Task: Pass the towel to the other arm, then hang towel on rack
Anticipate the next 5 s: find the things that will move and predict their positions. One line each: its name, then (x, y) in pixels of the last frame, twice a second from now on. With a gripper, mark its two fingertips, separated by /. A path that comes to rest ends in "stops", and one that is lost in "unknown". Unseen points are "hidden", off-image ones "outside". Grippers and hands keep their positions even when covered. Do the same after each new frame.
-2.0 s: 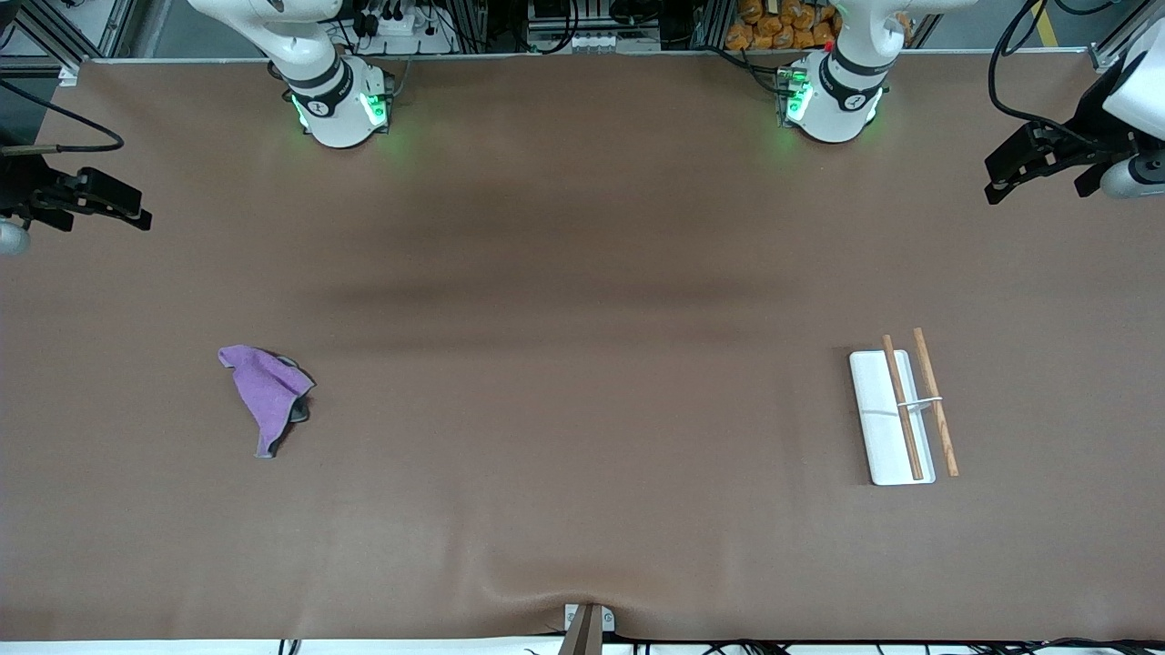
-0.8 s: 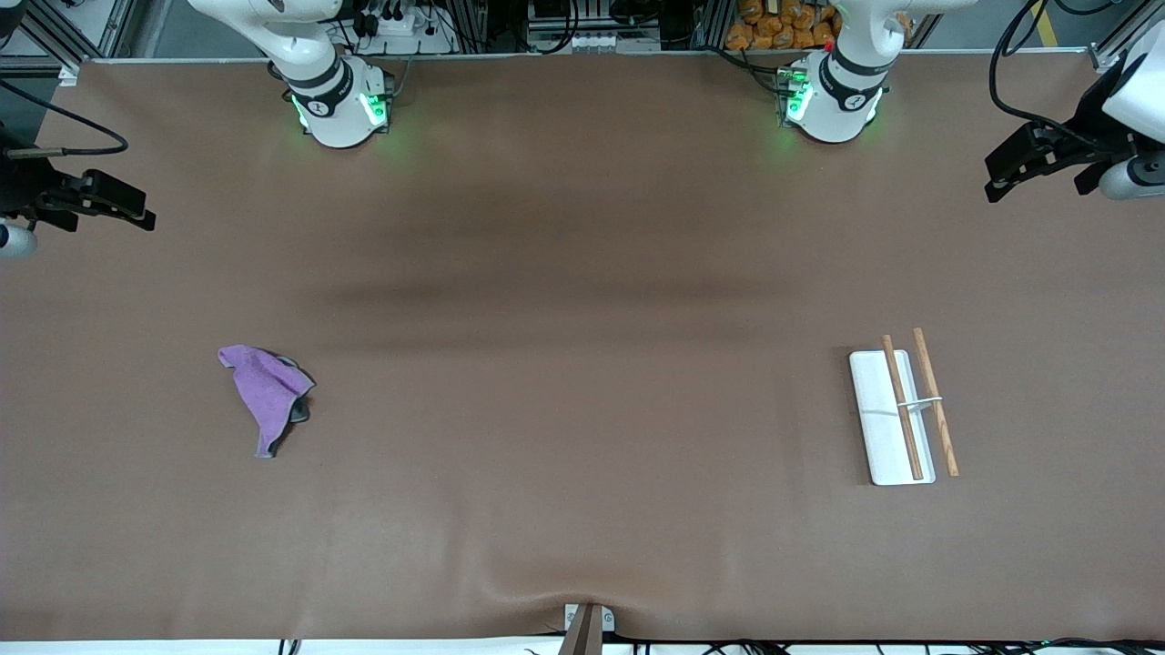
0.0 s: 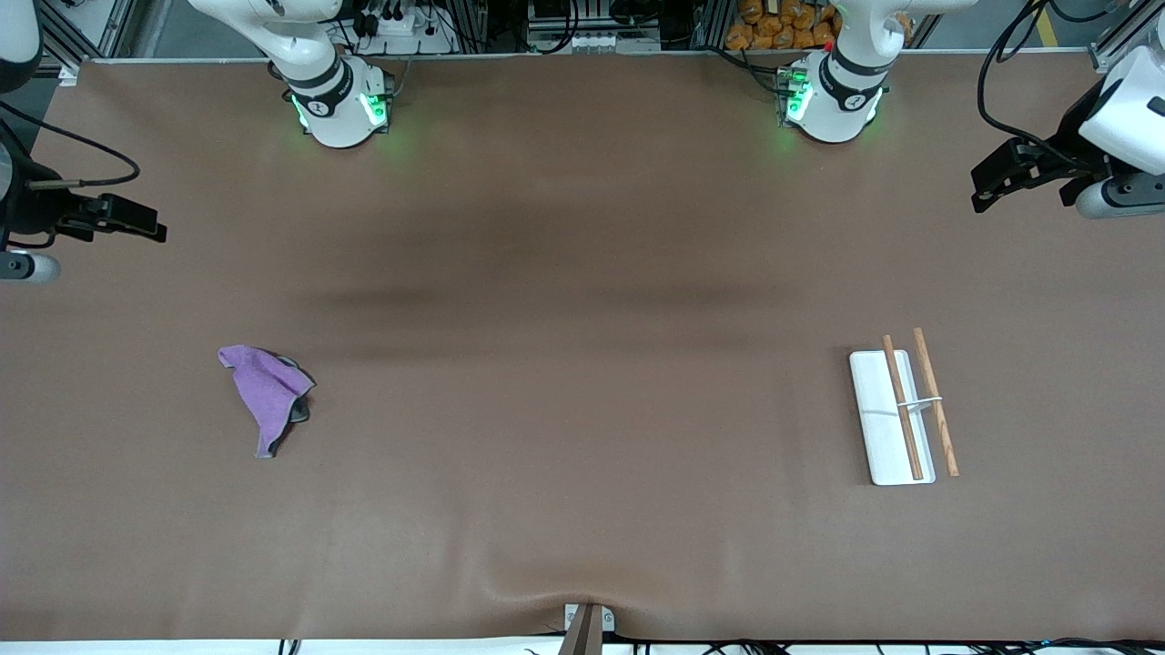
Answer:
purple and grey towel: (269, 393) (269, 393) (269, 393) (269, 393) (269, 393) (269, 393) (271, 393) (272, 392) (267, 382) (329, 385) (419, 386)
robot's right gripper: (95, 234)/(162, 234) (94, 271)/(158, 275) (116, 314)/(177, 317) (159, 360)/(215, 363) (194, 384)/(243, 389) (209, 379)/(255, 385) (238, 372)/(265, 377) (254, 375)/(255, 375) (244, 370)/(245, 370) (288, 372)/(289, 372) (399, 363)/(401, 362)

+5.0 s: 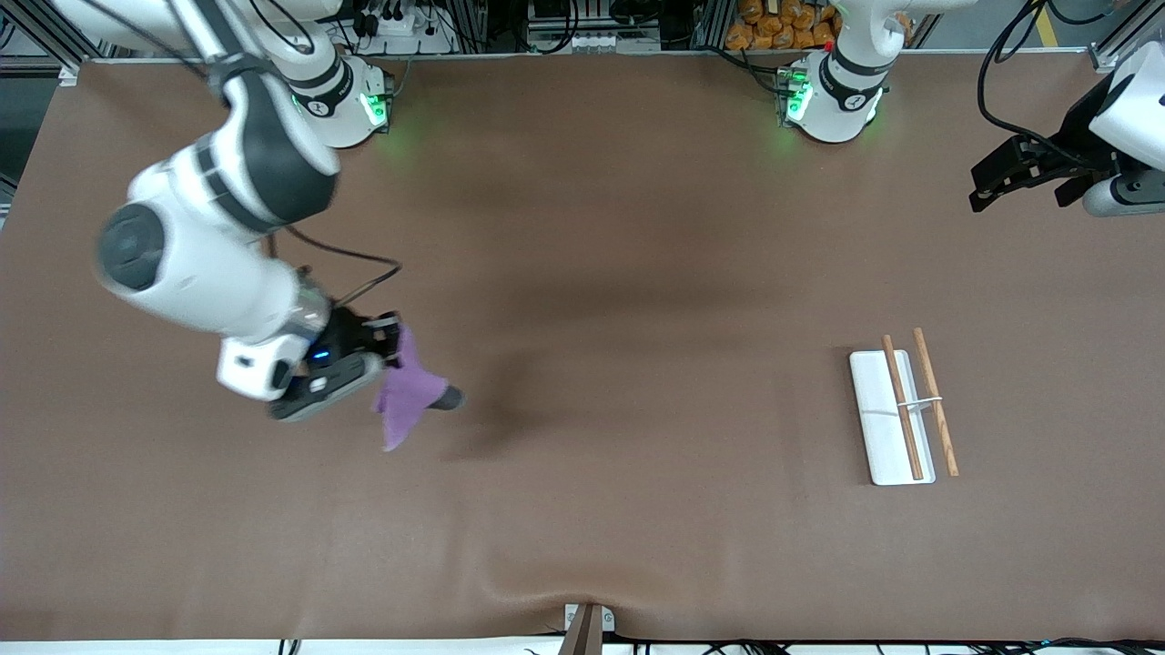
purple and grey towel: (410, 388) (548, 359) (590, 342) (615, 324) (634, 310) (627, 316) stops
robot's left gripper: (976, 206)/(1054, 201) (967, 218)/(1045, 214) (939, 240)/(1010, 235) (848, 290)/(912, 279) (772, 333)/(826, 308) (703, 370)/(743, 334) (677, 384)/(711, 346) (663, 376)/(686, 329) (650, 355)/(672, 308) (652, 341)/(669, 302) (650, 328)/(660, 306)
robot's right gripper: (392, 364)/(393, 363) (541, 318)/(542, 317) (585, 306)/(587, 305) (595, 301)/(597, 300) (616, 281)/(618, 280) stops

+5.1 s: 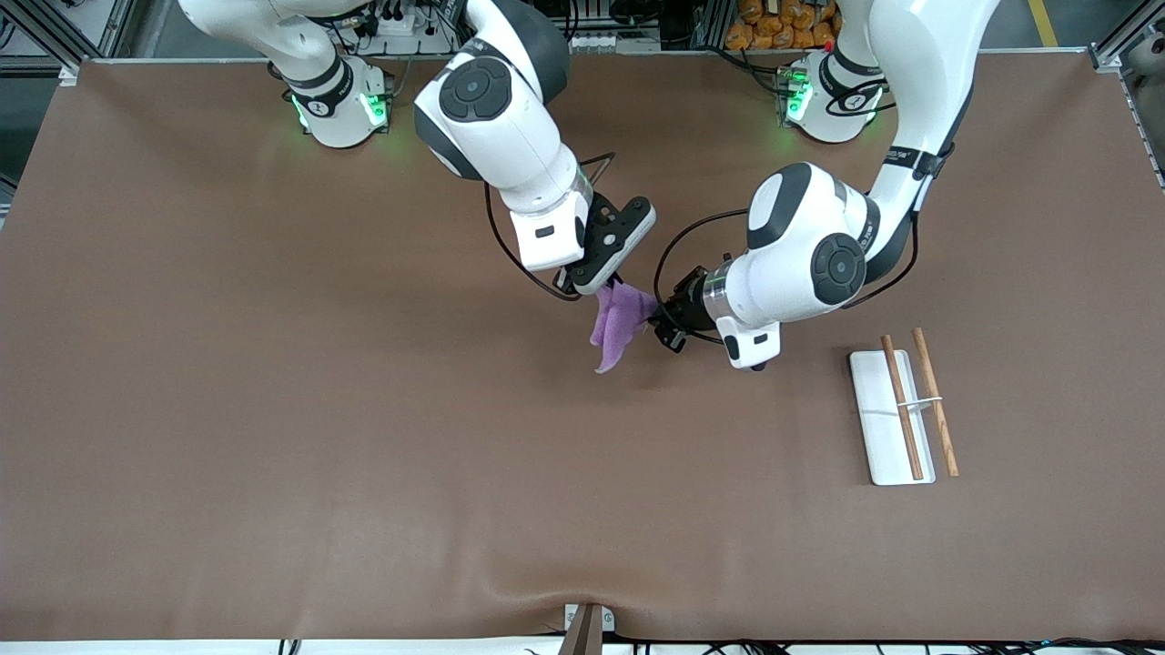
purple and grey towel: (621, 318) (624, 322) (749, 360) (812, 350) (890, 357) (953, 354) (1014, 351) (1023, 355) (995, 371) (978, 377) (960, 383)
robot's left gripper: (651, 323)/(657, 311) (657, 330)/(657, 329) (746, 340)/(747, 339) (863, 345)/(864, 344) (943, 355)/(944, 355) (1035, 348)/(1037, 348) (1075, 346)/(1077, 347) (1083, 348)/(1085, 348) (1044, 373)/(1046, 374) (1000, 389)/(1001, 389) (977, 395)/(979, 395)
robot's right gripper: (614, 285)/(615, 284) (614, 285)/(615, 284) (603, 297)/(625, 271) (581, 312)/(623, 266) (510, 365)/(561, 324) (350, 438)/(411, 412) (211, 399)/(270, 387) (135, 300)/(201, 293) (76, 253)/(148, 251) (89, 241)/(159, 247) (67, 244)/(138, 246)

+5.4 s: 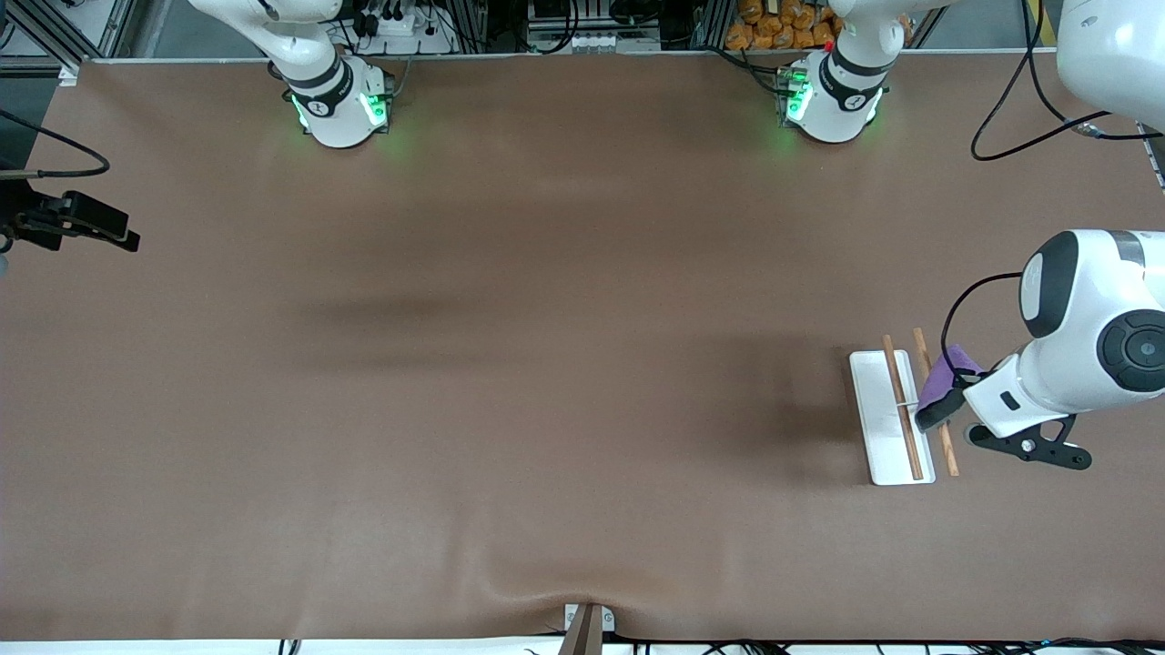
purple and grey towel: (948, 388) (962, 388) (974, 388) (972, 388) (957, 389) (938, 387) (927, 387) (925, 388) hidden hidden hidden
robot's left gripper: (981, 398)/(983, 398) (1003, 392)/(1004, 393) (1017, 389)/(1018, 389) (1012, 388)/(1014, 389) (986, 394)/(987, 394) (951, 400)/(953, 400) (941, 401)/(942, 402) (918, 407)/(923, 408) (904, 408)/(918, 410) (883, 408)/(916, 412) (876, 411)/(942, 418)
robot's right gripper: (63, 243)/(135, 244) (59, 243)/(133, 242) (55, 235)/(129, 233) (59, 235)/(132, 233) (60, 235)/(133, 233) (59, 237)/(133, 234) (63, 238)/(135, 238) (51, 253)/(125, 254) (44, 256)/(118, 259) (34, 254)/(107, 259) (41, 245)/(116, 256)

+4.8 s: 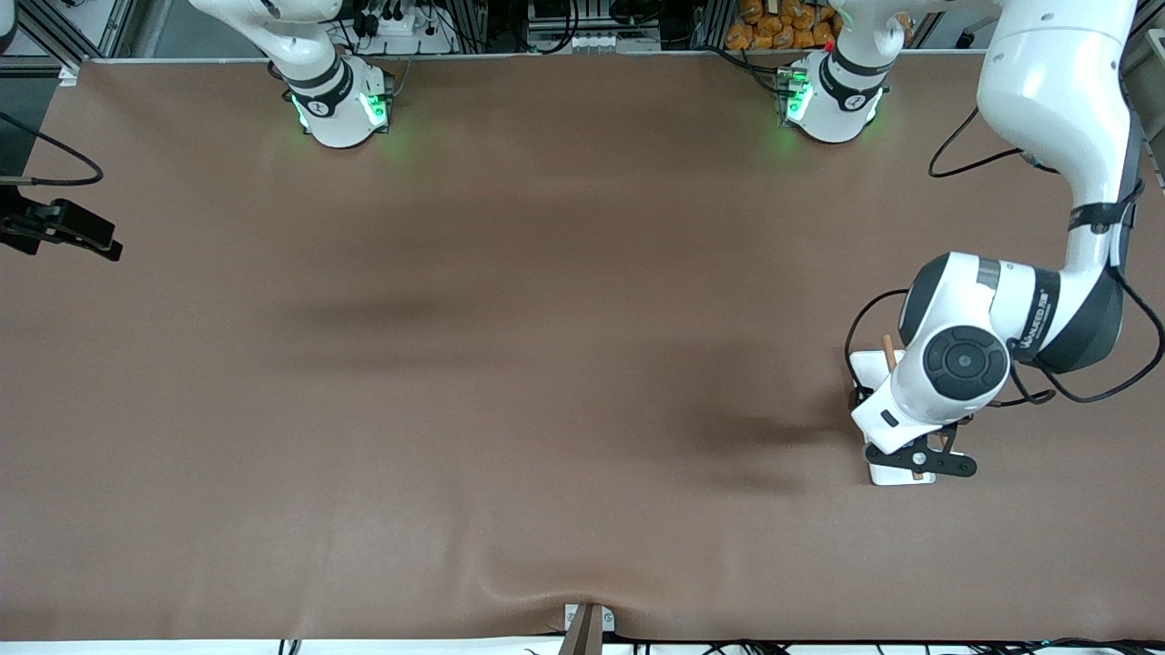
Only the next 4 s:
robot's left gripper: (870, 411)/(931, 417) (898, 401)/(968, 404) (924, 369)/(996, 366) (933, 328)/(1006, 320) (944, 296)/(1020, 287) (955, 282)/(1032, 273) (980, 260)/(1054, 250) (971, 229)/(1047, 224) (976, 230)/(1055, 225)
robot's right gripper: (40, 248)/(117, 254) (54, 242)/(127, 258) (80, 242)/(149, 254) (78, 244)/(149, 248) (78, 243)/(150, 247) (72, 254)/(145, 257) stops

